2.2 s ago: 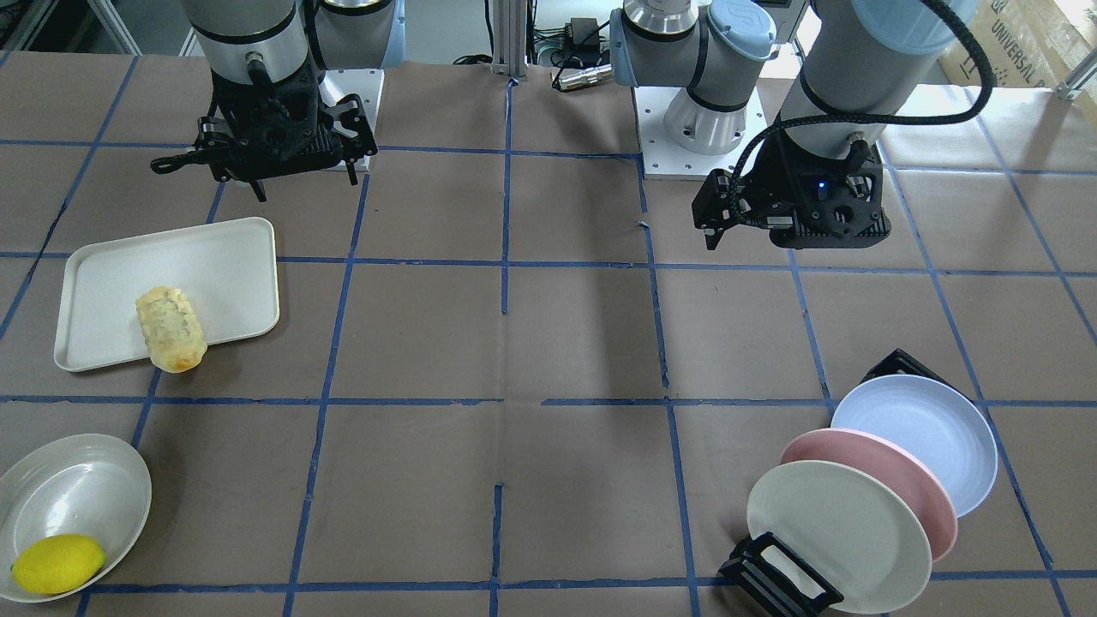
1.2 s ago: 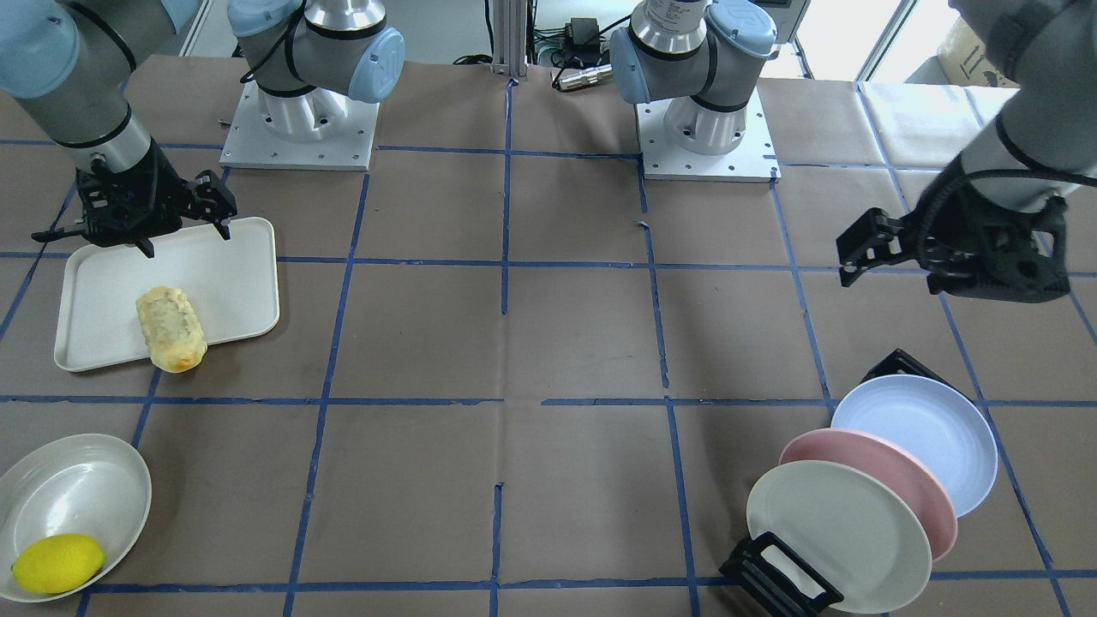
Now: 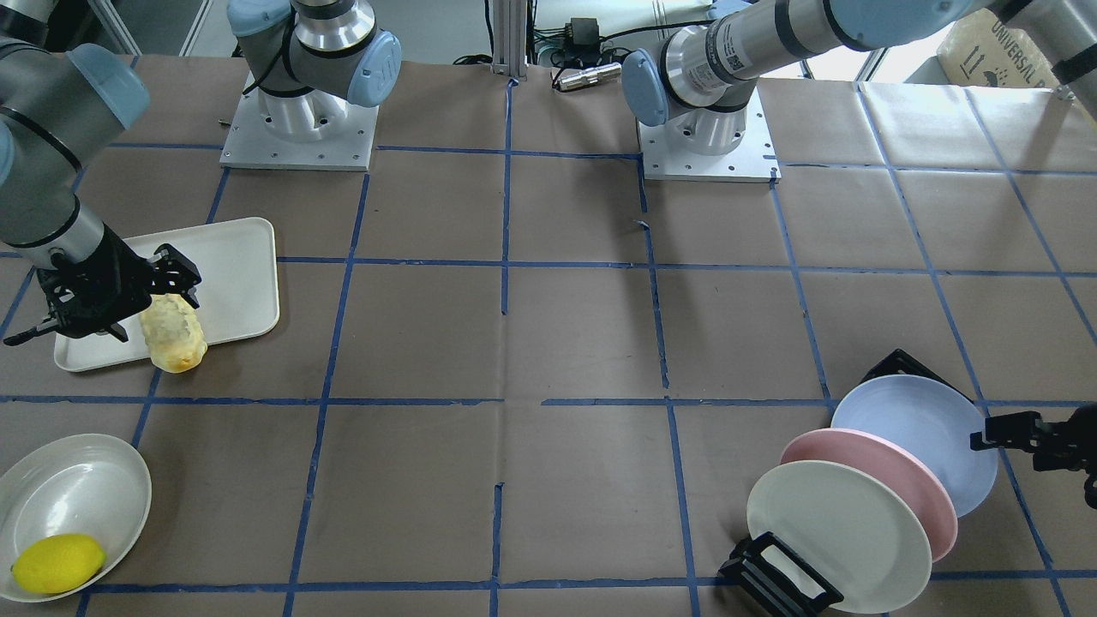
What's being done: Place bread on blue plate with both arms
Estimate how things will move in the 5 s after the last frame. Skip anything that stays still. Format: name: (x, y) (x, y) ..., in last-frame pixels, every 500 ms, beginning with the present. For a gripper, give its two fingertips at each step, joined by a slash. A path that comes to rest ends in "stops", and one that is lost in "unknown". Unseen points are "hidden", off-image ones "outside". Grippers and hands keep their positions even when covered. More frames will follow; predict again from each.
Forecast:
bread: (171, 329) (171, 329) (179, 312) (188, 293) (197, 274) (271, 246) (295, 240) (297, 243) (300, 246) (308, 250) (329, 257)
blue plate: (914, 449) (914, 449) (915, 433) (917, 415) (918, 397) (816, 336) (703, 330) (593, 344) (507, 360) (491, 383) (488, 386)
robot's left gripper: (1032, 461)/(974, 442) (991, 458)/(948, 443) (967, 453)/(958, 451) (987, 453)/(982, 451) (984, 412)/(979, 410) (883, 340)/(878, 338) (717, 313)/(710, 312) (603, 343)/(597, 342) (558, 363)/(552, 361) (569, 379)/(535, 370) (658, 358)/(596, 348)
robot's right gripper: (193, 305)/(126, 335) (189, 306)/(129, 334) (193, 309)/(148, 328) (158, 300)/(149, 304) (187, 256)/(178, 259) (285, 214)/(276, 215) (290, 210)/(281, 211) (293, 210)/(284, 211) (303, 218)/(294, 220) (311, 220)/(303, 222) (325, 225)/(317, 227)

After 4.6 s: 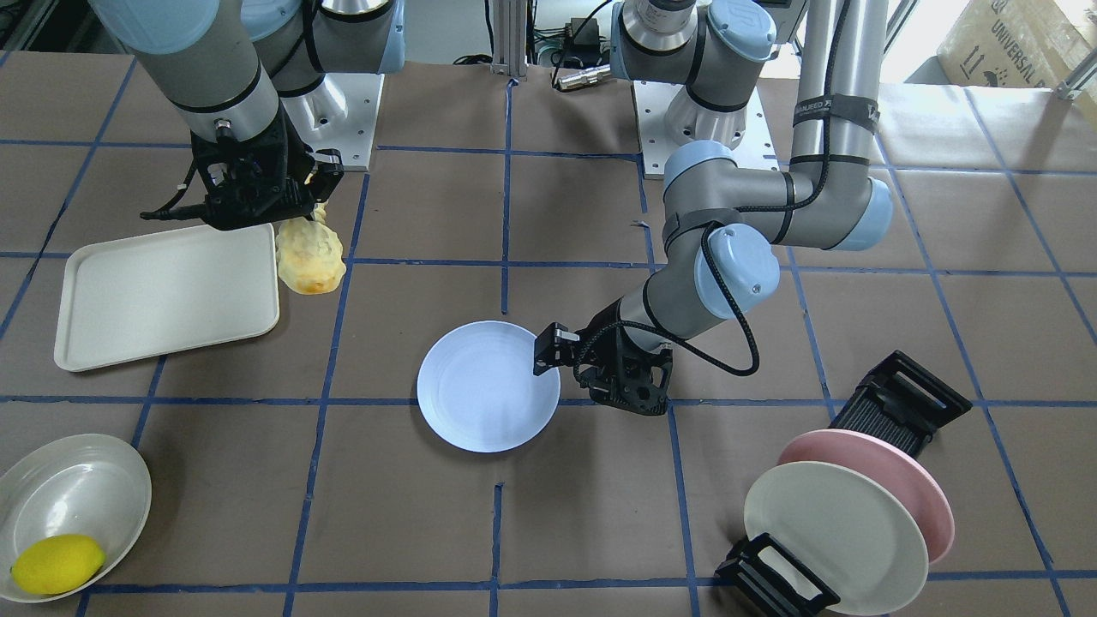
bread: (308, 250) (332, 258) (375, 285) (423, 316) (476, 355) (495, 386) (485, 397) (466, 399) stops
robot's left gripper: (576, 380)/(538, 369) (673, 351)/(609, 342) (746, 289)/(670, 281) (766, 256)/(685, 248) (781, 260)/(702, 254) stops
robot's right gripper: (311, 220)/(303, 222) (330, 227)/(322, 228) (364, 246)/(356, 248) (418, 288)/(410, 290) (469, 326)/(462, 327) (496, 357)/(485, 360) (515, 362)/(464, 376) (507, 352)/(441, 369) (386, 292)/(307, 304) (333, 235)/(248, 242) (334, 220)/(249, 226)

